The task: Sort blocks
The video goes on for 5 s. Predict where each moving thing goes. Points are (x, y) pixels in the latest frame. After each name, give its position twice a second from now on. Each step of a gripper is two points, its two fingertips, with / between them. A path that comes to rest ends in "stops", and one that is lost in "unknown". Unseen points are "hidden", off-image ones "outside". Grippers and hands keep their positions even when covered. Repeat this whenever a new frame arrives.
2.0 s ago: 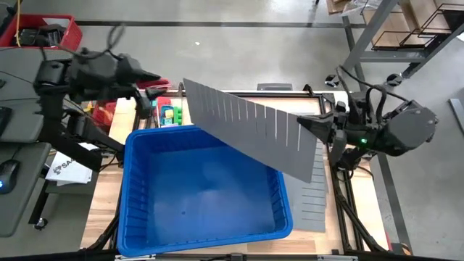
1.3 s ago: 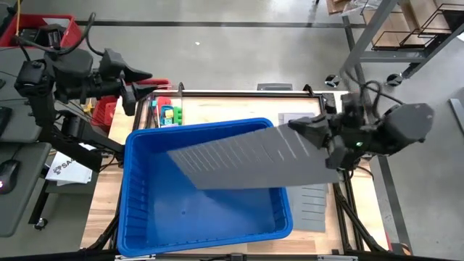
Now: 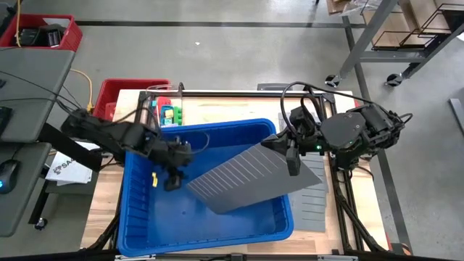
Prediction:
gray slotted divider: (250, 175) (251, 175) (251, 175) (251, 173) (238, 162) (220, 149) (214, 143) (199, 146) (193, 139) (189, 128) (186, 117)
robot's left gripper: (187, 168)/(187, 179) (187, 177)/(188, 188) (194, 182)/(194, 192) (199, 192)/(199, 193) (176, 173)/(176, 173) (158, 140)/(158, 140) (154, 134)/(154, 134) (142, 127)/(142, 127) (127, 114)/(127, 114) (103, 95)/(103, 95) (95, 85)/(95, 85)
robot's right gripper: (261, 142)/(261, 142) (262, 143)/(262, 143) (262, 143)/(262, 143) (261, 143)/(261, 143) (271, 147)/(271, 147) (277, 147)/(277, 147) (276, 141)/(278, 135) (287, 132)/(290, 126) (284, 146)/(287, 141) (286, 136)/(289, 131) (285, 125)/(286, 120)

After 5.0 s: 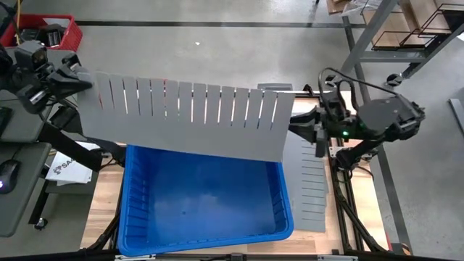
gray slotted divider: (186, 117) (185, 111) (183, 104) (190, 101) (196, 104) (215, 116) (233, 128) (255, 132) (258, 128) (253, 113) (248, 97)
robot's left gripper: (95, 85)/(95, 85) (92, 81)/(92, 81) (94, 78)/(94, 78) (97, 76)/(97, 76) (112, 84)/(112, 84) (131, 110)/(130, 115) (147, 144)/(150, 150) (174, 168)/(177, 173) (195, 169)/(198, 171) (202, 169)/(203, 171) (181, 152)/(179, 154)
robot's right gripper: (285, 125)/(286, 120) (291, 118)/(292, 113) (289, 116)/(291, 109) (278, 112)/(280, 106) (273, 119)/(273, 119) (281, 116)/(281, 116) (288, 118)/(288, 118) (295, 113)/(295, 113) (294, 113)/(294, 113) (300, 104)/(300, 104) (321, 84)/(321, 84)

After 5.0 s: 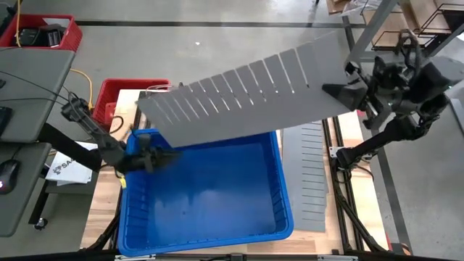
gray slotted divider: (248, 97) (246, 80) (244, 62) (238, 65) (239, 64) (234, 73) (226, 87) (220, 93) (214, 114) (214, 131) (211, 135)
robot's left gripper: (181, 152)/(179, 154) (156, 123)/(150, 126) (138, 105)/(131, 110) (139, 99)/(135, 106) (138, 91)/(136, 98) (135, 94)/(132, 100) (136, 103)/(131, 109) (123, 101)/(123, 101) (138, 117)/(138, 117) (147, 152)/(147, 152) (140, 148)/(140, 148)
robot's right gripper: (321, 84)/(321, 84) (336, 66)/(336, 66) (333, 63)/(333, 63) (323, 67)/(323, 67) (327, 65)/(327, 65) (320, 74)/(320, 74) (316, 78)/(316, 78) (308, 95)/(308, 95) (291, 127)/(291, 127) (280, 134)/(280, 134) (284, 137)/(284, 137)

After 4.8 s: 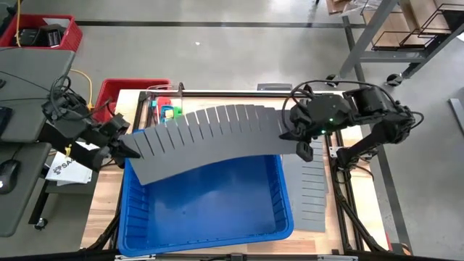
gray slotted divider: (212, 138) (210, 130) (202, 137) (204, 142) (204, 143) (203, 141) (203, 133) (201, 125) (201, 124) (202, 127) (206, 131)
robot's left gripper: (142, 156)/(142, 156) (137, 137)/(137, 137) (130, 138)/(130, 138) (138, 147)/(138, 147) (136, 145)/(136, 145) (135, 145)/(135, 145) (141, 133)/(141, 133) (141, 133)/(141, 133) (141, 135)/(141, 135) (142, 135)/(142, 135) (142, 142)/(142, 142)
robot's right gripper: (278, 139)/(278, 139) (286, 139)/(286, 139) (273, 154)/(273, 154) (275, 154)/(275, 154) (276, 156)/(276, 156) (274, 154)/(274, 154) (270, 146)/(270, 146) (266, 138)/(266, 138) (263, 140)/(263, 140) (266, 142)/(266, 142) (271, 144)/(271, 144)

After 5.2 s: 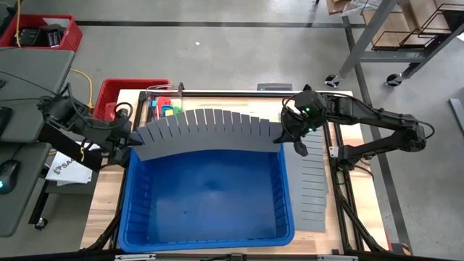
robot's right gripper: (273, 143)/(273, 143) (274, 153)/(274, 153) (273, 154)/(273, 154) (275, 154)/(275, 154) (274, 152)/(274, 152) (271, 147)/(271, 147) (271, 146)/(271, 146) (278, 146)/(278, 146) (289, 151)/(289, 151) (284, 152)/(284, 152) (278, 149)/(278, 149)

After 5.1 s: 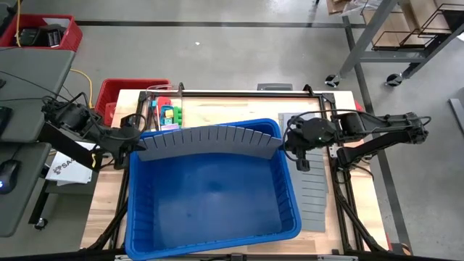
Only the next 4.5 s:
gray slotted divider: (209, 141) (209, 141) (209, 141) (208, 141) (207, 141) (210, 139) (209, 137) (207, 130) (207, 136) (207, 142)
robot's right gripper: (278, 149)/(278, 149) (272, 144)/(272, 144) (285, 144)/(287, 136) (276, 150)/(279, 141) (271, 146)/(271, 145) (269, 140)/(269, 140) (263, 139)/(263, 139) (256, 128)/(256, 128) (261, 125)/(261, 125) (275, 132)/(275, 132)

